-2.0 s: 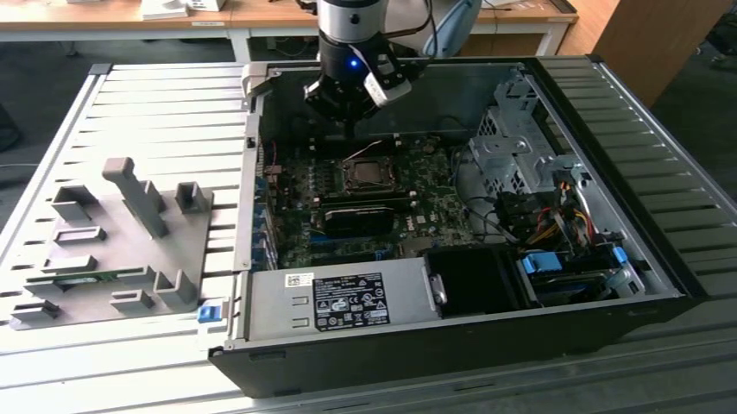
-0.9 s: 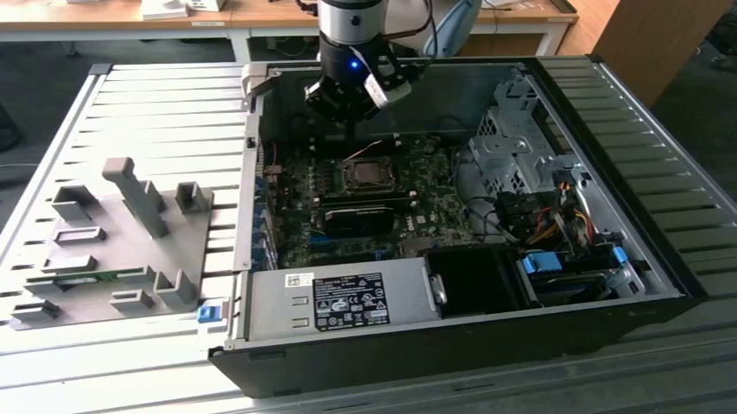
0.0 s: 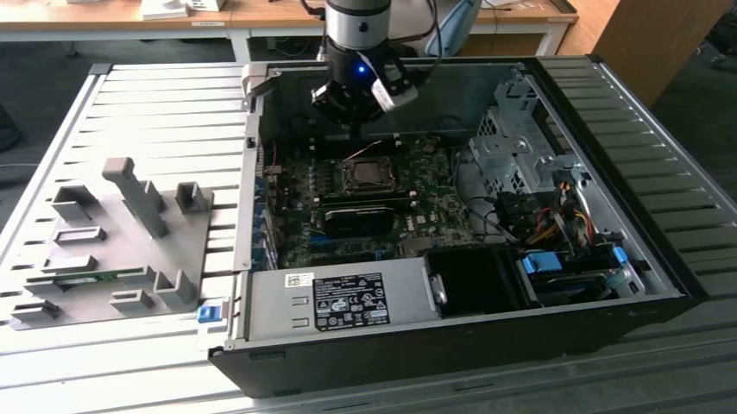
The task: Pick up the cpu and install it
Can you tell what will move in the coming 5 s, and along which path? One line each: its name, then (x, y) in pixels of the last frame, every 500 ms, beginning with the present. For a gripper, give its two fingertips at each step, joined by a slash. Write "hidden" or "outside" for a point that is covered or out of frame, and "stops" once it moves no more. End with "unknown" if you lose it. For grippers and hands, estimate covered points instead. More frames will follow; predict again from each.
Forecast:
gripper: (356, 143)/(356, 143) (357, 143)/(357, 143) (358, 144)/(357, 144) (358, 144)/(358, 144) (359, 145)/(359, 145) (361, 145)/(360, 145) (363, 147)/(363, 147) (366, 148)/(366, 148) (367, 148)/(367, 148) stops

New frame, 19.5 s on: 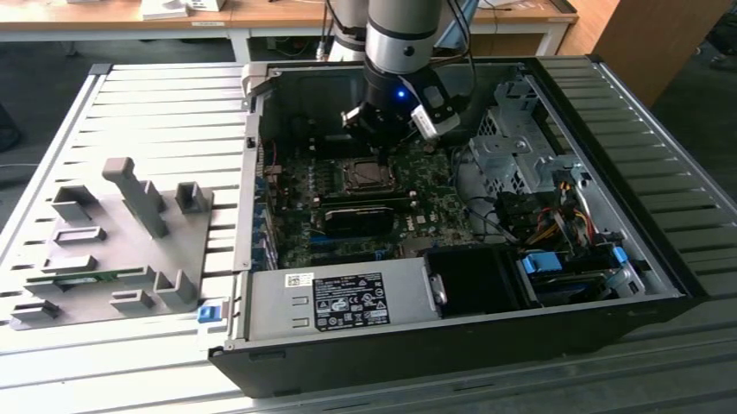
gripper: (383, 166)/(383, 166) (384, 168)/(383, 168) (384, 169)/(384, 169) (384, 172)/(384, 172) (385, 176)/(385, 176) (385, 176)/(385, 176) (386, 179)/(385, 179) (386, 181)/(385, 181) (383, 184)/(383, 184) (375, 185)/(375, 185) (371, 188)/(371, 188)

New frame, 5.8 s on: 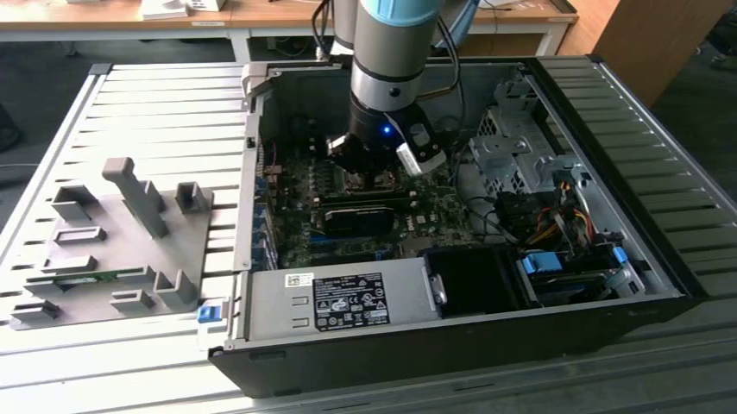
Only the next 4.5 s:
gripper: (370, 189)/(370, 189) (369, 188)/(369, 188) (365, 190)/(365, 190) (362, 190)/(362, 190) (362, 192)/(361, 192) (359, 192)/(359, 192) (355, 193)/(355, 193) (353, 195)/(353, 195) stops

